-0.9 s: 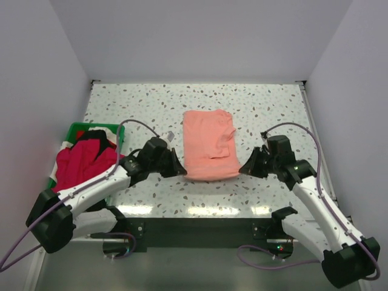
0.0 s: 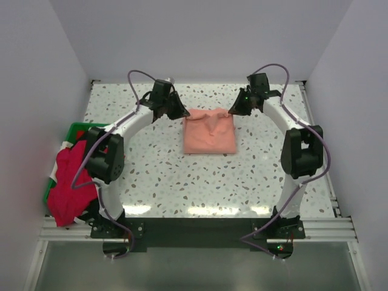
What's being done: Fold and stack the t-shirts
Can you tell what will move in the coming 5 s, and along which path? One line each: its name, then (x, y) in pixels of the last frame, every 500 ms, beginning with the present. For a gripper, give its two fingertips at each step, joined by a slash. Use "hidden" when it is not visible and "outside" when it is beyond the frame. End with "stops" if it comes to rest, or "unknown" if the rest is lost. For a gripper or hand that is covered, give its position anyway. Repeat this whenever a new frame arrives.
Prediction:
salmon pink t-shirt: (209, 132) (207, 126) (207, 126) (209, 123) (211, 121) (212, 119) (212, 119) (214, 118) (225, 115) (251, 109) (267, 101)
robot's left gripper: (188, 114)/(188, 114) (175, 110)/(183, 104) (191, 111)/(191, 111) (188, 108)/(188, 108) (183, 102)/(184, 100) (198, 113)/(201, 112) (212, 129)/(213, 128) (213, 125)/(215, 124) (191, 118)/(193, 118) (167, 140)/(170, 141) (162, 148)/(165, 148)
robot's right gripper: (230, 112)/(230, 112) (225, 100)/(235, 106) (214, 111)/(218, 113) (214, 104)/(217, 106) (223, 99)/(226, 104) (233, 107)/(241, 112) (231, 117)/(240, 121) (233, 122)/(233, 122) (247, 114)/(247, 114) (271, 108)/(271, 108) (289, 97)/(289, 97)

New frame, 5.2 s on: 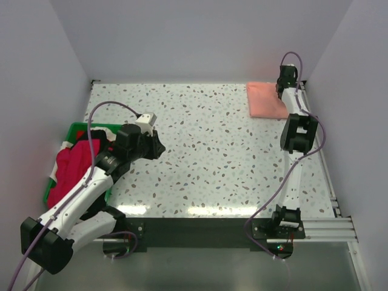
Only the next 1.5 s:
robot's right gripper: (291, 97)/(291, 97) (287, 96)/(305, 95) (279, 85)/(299, 89) (215, 128)/(236, 126)

